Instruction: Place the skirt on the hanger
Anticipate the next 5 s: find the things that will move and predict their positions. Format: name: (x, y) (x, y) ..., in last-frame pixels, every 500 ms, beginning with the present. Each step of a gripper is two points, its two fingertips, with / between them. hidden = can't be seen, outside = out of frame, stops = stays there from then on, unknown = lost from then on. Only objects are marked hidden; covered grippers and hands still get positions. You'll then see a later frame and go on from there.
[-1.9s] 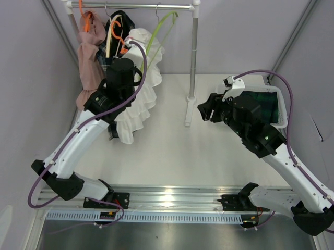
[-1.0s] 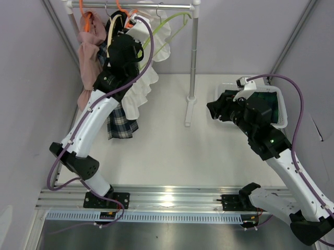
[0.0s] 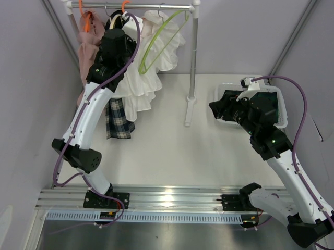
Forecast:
white ruffled skirt: (146, 63) (145, 64) (139, 68) (135, 68) stops
dark green plaid skirt: (248, 107) (248, 107) (248, 107) (248, 107) (248, 107) (248, 107) (247, 107) (247, 103) (243, 88) (229, 86) (200, 114)
robot's left gripper: (126, 45)/(126, 45) (127, 45)/(127, 45) (121, 45)/(130, 48) (113, 44)/(126, 47) (124, 80)/(135, 83) (146, 116)/(155, 120) (146, 118)/(154, 122) (147, 120)/(155, 124) stops
robot's right gripper: (211, 103)/(221, 102) (211, 104)/(221, 103) (211, 105)/(222, 104) (216, 103)/(228, 104) (236, 103)/(248, 108) (246, 107)/(260, 114) (250, 114)/(252, 115) (256, 86)/(256, 86) (253, 65)/(254, 65) (245, 53)/(245, 53) (191, 86)/(191, 86)

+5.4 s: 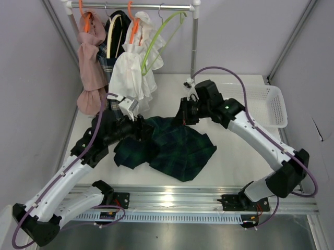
robot's left gripper: (149, 124)/(157, 128) (150, 139)/(158, 141) (152, 139)/(161, 142) (158, 154)/(166, 159) (162, 157)/(173, 161) (161, 154)/(173, 159) (161, 149)/(172, 154) (162, 143)/(162, 143) (155, 130)/(155, 130) (157, 127)/(157, 127) (159, 127)/(159, 127)
robot's right gripper: (172, 124)/(173, 124) (167, 133)/(181, 132) (186, 130)/(202, 131) (180, 134)/(193, 134) (175, 138)/(182, 138) (171, 133)/(173, 133) (170, 132)/(172, 132) (170, 131)/(179, 131) (174, 139)/(186, 138) (157, 165)/(169, 158) (150, 166)/(160, 159)

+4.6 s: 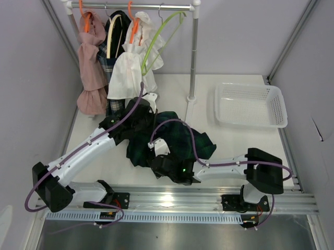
dark green plaid skirt: (169, 142) (169, 141) (171, 141) (173, 139) (175, 141) (174, 150) stops
robot's left gripper: (158, 127)/(158, 127) (159, 127)/(159, 127) (158, 127)/(158, 127) (155, 127)/(155, 127) (147, 124)/(147, 124) (146, 141)/(146, 141) (146, 146)/(149, 147) (146, 145)/(152, 146) stops
robot's right gripper: (155, 166)/(168, 158) (152, 165)/(160, 160) (168, 158)/(168, 158) (209, 123)/(209, 123) (226, 108)/(226, 108) (231, 129)/(231, 129) (221, 142)/(223, 143) (209, 140)/(222, 141) (200, 161)/(217, 160) (203, 176)/(223, 174) (212, 166)/(219, 166)

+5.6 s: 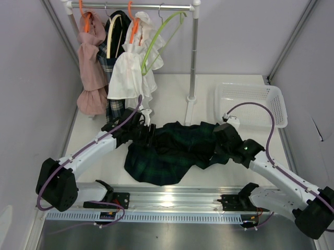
lime green hanger: (161, 38) (161, 38) (161, 38) (161, 38) (161, 38) (161, 38) (162, 39) (164, 41) (161, 40) (160, 36) (159, 51)
robot's left gripper: (148, 143)/(157, 145) (152, 134)/(161, 137) (157, 119)/(165, 125) (149, 39)/(164, 45) (150, 34)/(164, 39) (154, 35)/(165, 40) (158, 40)/(165, 42) (164, 40)/(166, 40) (162, 38)/(163, 38) (160, 32)/(161, 32) (158, 47)/(160, 48)
robot's right gripper: (217, 146)/(217, 146) (210, 137)/(210, 137) (209, 136)/(209, 136) (207, 136)/(208, 136) stops

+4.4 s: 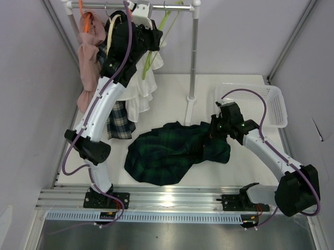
lime green hanger: (160, 34) (159, 48) (154, 79) (151, 124) (152, 146) (156, 152) (162, 149) (168, 146) (172, 144) (177, 143) (179, 143)
robot's left gripper: (160, 32)/(162, 32) (159, 43)/(160, 44) (152, 71)/(153, 72) (145, 121)/(145, 122) (144, 150)/(144, 151) (150, 148)/(151, 149) (157, 145)/(157, 146) (163, 143)/(164, 144) (165, 139)/(166, 140) (175, 140)/(175, 141) (176, 139)/(177, 139)
robot's right gripper: (206, 135)/(207, 135) (207, 135)/(207, 135) (207, 135)/(207, 135) (208, 136)/(208, 136) (209, 134)/(209, 134) (211, 133)/(211, 133) (211, 129)/(211, 129) (206, 128)/(207, 128) (205, 128)/(206, 128) (205, 133)/(205, 133) (203, 136)/(206, 136)

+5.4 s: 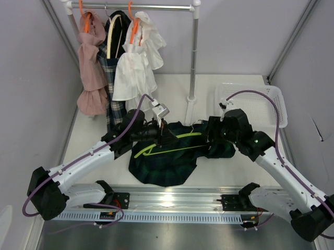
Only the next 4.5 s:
lime green hanger: (181, 142) (182, 142) (182, 142) (182, 142) (183, 143) (188, 140) (197, 134) (199, 131) stops
dark green plaid skirt: (177, 152) (177, 152) (177, 152) (177, 152) (179, 153) (183, 153) (189, 154) stops
robot's left gripper: (178, 138)/(178, 139) (178, 138)/(179, 139) (179, 138)/(179, 139) (179, 138)/(179, 139) (178, 139)/(179, 140) (164, 127)/(171, 134) (144, 133)/(152, 138) (158, 156)/(166, 161) (165, 164)/(176, 171) (165, 164)/(176, 170)
robot's right gripper: (202, 135)/(213, 135) (195, 132)/(207, 131) (185, 131)/(196, 129) (190, 130)/(192, 130) (191, 130)/(191, 130) (194, 128)/(194, 128) (204, 123)/(204, 123) (206, 119)/(206, 119) stops

